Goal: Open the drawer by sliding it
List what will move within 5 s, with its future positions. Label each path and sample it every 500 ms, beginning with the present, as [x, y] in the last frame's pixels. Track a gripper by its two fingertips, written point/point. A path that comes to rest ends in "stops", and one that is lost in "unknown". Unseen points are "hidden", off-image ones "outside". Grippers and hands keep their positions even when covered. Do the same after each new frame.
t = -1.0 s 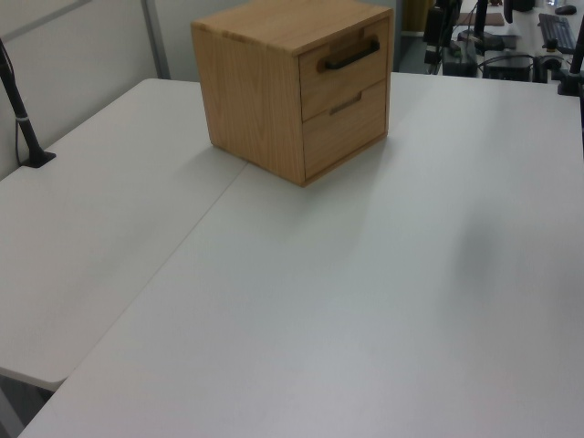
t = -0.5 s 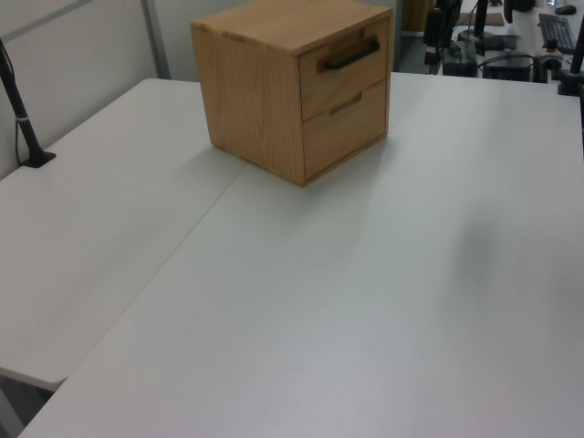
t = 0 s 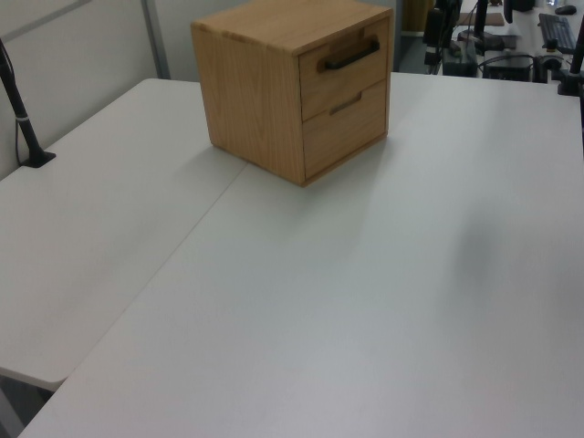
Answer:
wooden drawer with black handle: [343, 67] [343, 67] [343, 67] [343, 67] [343, 67] [343, 67] [343, 67] [343, 67] [352, 71] [371, 80] [390, 87]
gripper: [443, 48]/[431, 64] [444, 46]/[430, 62] [432, 33]/[395, 32] [403, 33]/[369, 13] [389, 46]/[375, 35] [382, 51]/[370, 40] [373, 64]/[361, 53] [368, 56]/[363, 52] [389, 62]/[384, 58] [430, 70]/[423, 67] [469, 79]/[461, 77]

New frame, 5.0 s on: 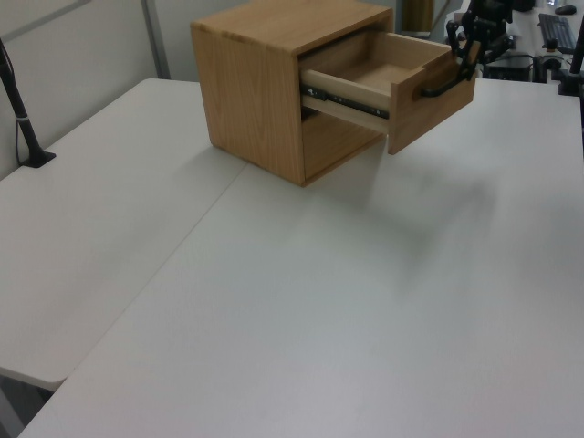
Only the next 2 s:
gripper: [467, 79]/[460, 77] [493, 61]/[464, 57] [500, 39]/[460, 39] [453, 52]/[425, 64] [443, 49]/[428, 63]

